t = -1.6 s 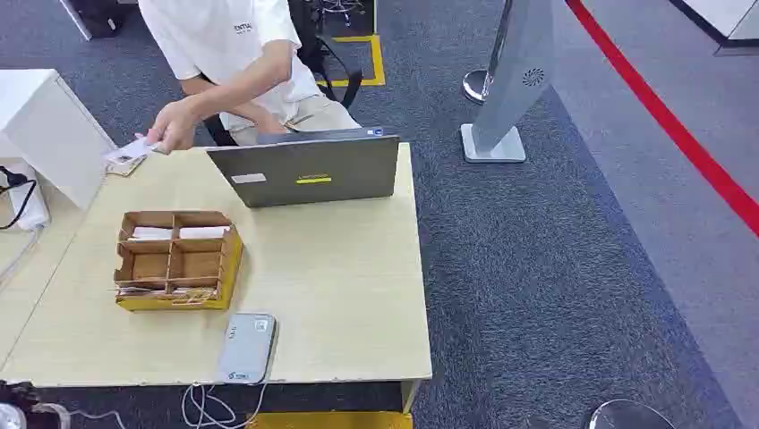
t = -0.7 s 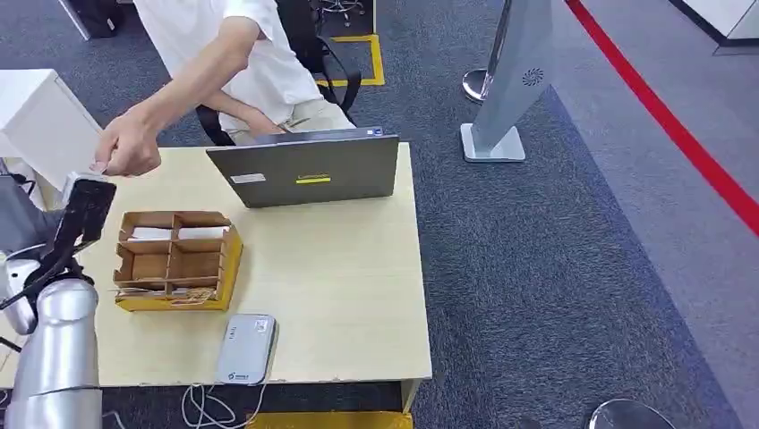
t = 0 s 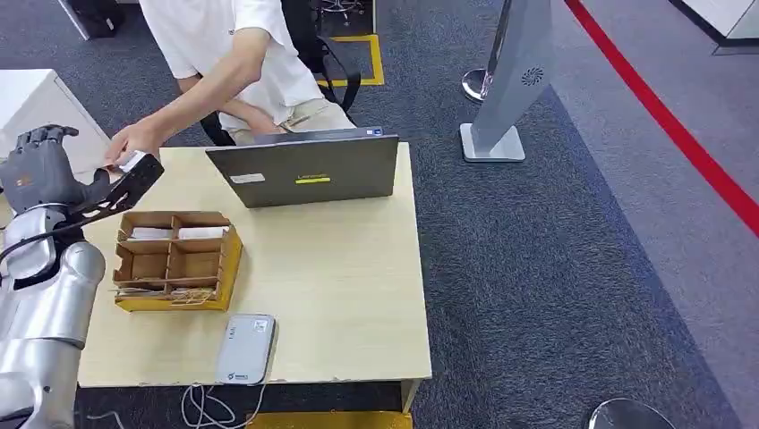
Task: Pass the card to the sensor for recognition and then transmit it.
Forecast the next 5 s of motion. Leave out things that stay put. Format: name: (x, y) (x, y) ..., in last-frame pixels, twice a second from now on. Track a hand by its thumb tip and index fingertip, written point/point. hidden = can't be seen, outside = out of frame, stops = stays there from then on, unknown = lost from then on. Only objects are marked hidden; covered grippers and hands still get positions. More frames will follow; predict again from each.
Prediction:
white ID card: (90, 174) (122, 187) (154, 199) (186, 212) (198, 264) (211, 316) (221, 359) (223, 364) (224, 368) (218, 356) (196, 315)
robot hand: (102, 173)/(76, 132) (133, 185)/(114, 153) (164, 198)/(153, 174) (196, 210)/(191, 196) (210, 260)/(205, 245) (224, 311)/(219, 295) (235, 352)/(230, 337) (237, 359)/(232, 344) (237, 363)/(232, 349) (225, 353)/(221, 338) (203, 320)/(201, 300)
human hand on the right: (106, 162)/(115, 168) (134, 132)/(138, 137) (162, 102)/(161, 106) (190, 71)/(184, 75) (198, 64)/(194, 69) (207, 57)/(203, 63) (211, 50)/(209, 57) (201, 47)/(198, 54) (192, 43)/(190, 50) (192, 43)/(190, 51) (195, 58)/(189, 68)
human hand on the left: (280, 127)/(282, 135) (288, 110)/(291, 119) (297, 93)/(300, 102) (305, 76)/(308, 85) (299, 56)/(304, 65) (293, 36)/(299, 45) (288, 20)/(295, 28) outside outside outside outside

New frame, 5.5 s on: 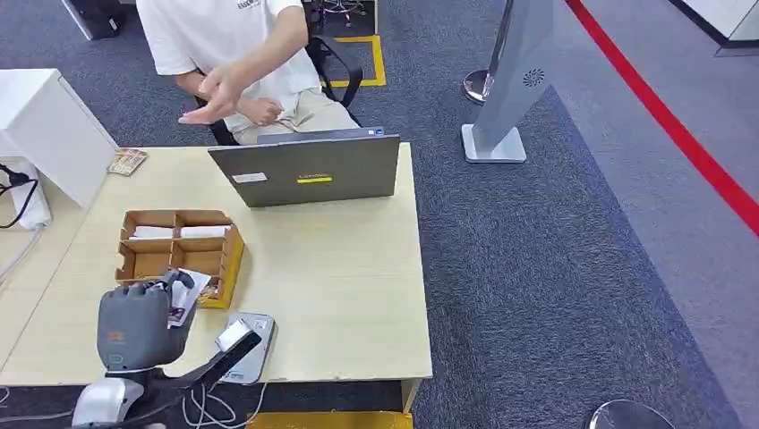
white ID card: (184, 296) (156, 250) (128, 204) (100, 158) (203, 156) (218, 162) stops
robot hand: (193, 302)/(190, 282) (162, 254)/(159, 233) (132, 207)/(127, 183) (101, 159)/(96, 134) (115, 182)/(85, 105) (152, 223)/(117, 147) (197, 299)/(174, 224) (193, 309)/(172, 236) (188, 320)/(170, 248) (182, 324)/(162, 254) (176, 325)/(154, 258)
human hand on the right: (200, 89)/(179, 120) (173, 109)/(160, 132) (145, 128)/(141, 143) (117, 148)/(122, 155) (208, 143)/(213, 152) (213, 146)/(222, 154) (213, 143)/(222, 153) (230, 124)/(235, 135) (246, 105)/(249, 117) (252, 104)/(255, 119) (254, 112)/(258, 127)

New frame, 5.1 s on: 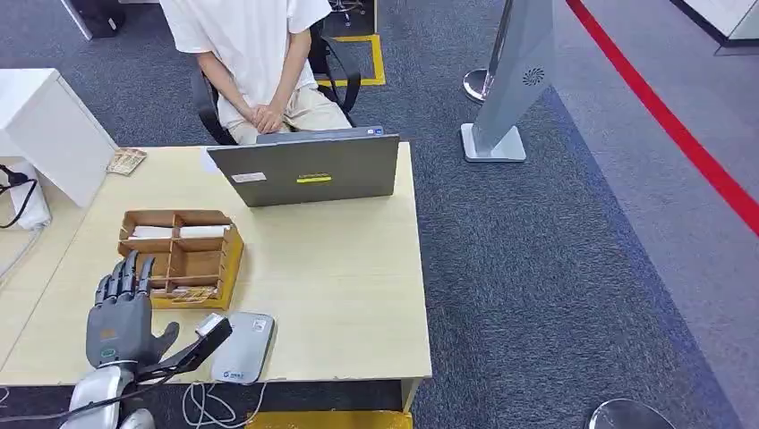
tan patterned card: (192, 295) (192, 295) (192, 295) (192, 295) (192, 295) (192, 292) (193, 283) (187, 260) (172, 214) (149, 164) (121, 133)
robot hand: (174, 325)/(152, 258) (180, 315)/(157, 250) (185, 309)/(164, 244) (190, 307)/(173, 252) (193, 306)/(184, 268) (194, 300)/(189, 276) (189, 290)/(186, 272) (180, 265)/(178, 252) (166, 221)/(165, 205) (144, 171)/(143, 155) (118, 139)/(113, 124)
human hand on the right: (255, 114)/(259, 129) (260, 115)/(261, 130) (268, 117)/(268, 131) (271, 117)/(271, 132) (270, 117)/(269, 132) (269, 117)/(268, 132) (269, 116)/(268, 132) (262, 113)/(256, 131) (244, 104)/(227, 129) (211, 96)/(185, 128) (149, 111)/(133, 140)

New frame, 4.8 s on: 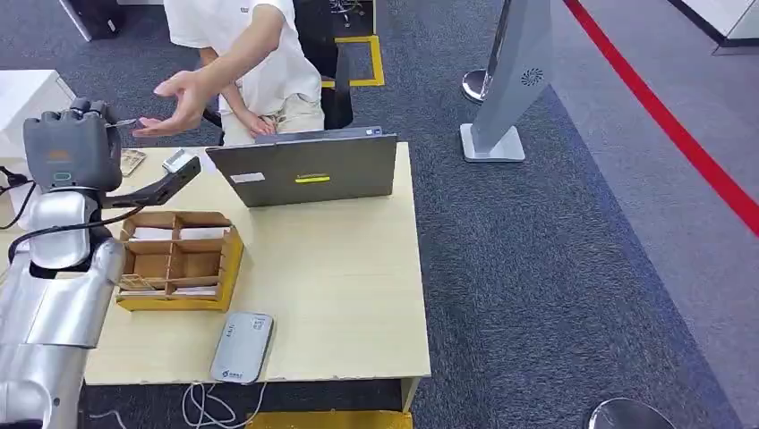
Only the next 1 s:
tan patterned card: (116, 124) (129, 146) (164, 171)
robot hand: (114, 130)/(108, 115) (125, 153)/(121, 137) (157, 186)/(135, 113)
human hand on the right: (155, 91)/(133, 133) (140, 141)/(134, 150) (168, 158)/(170, 166)

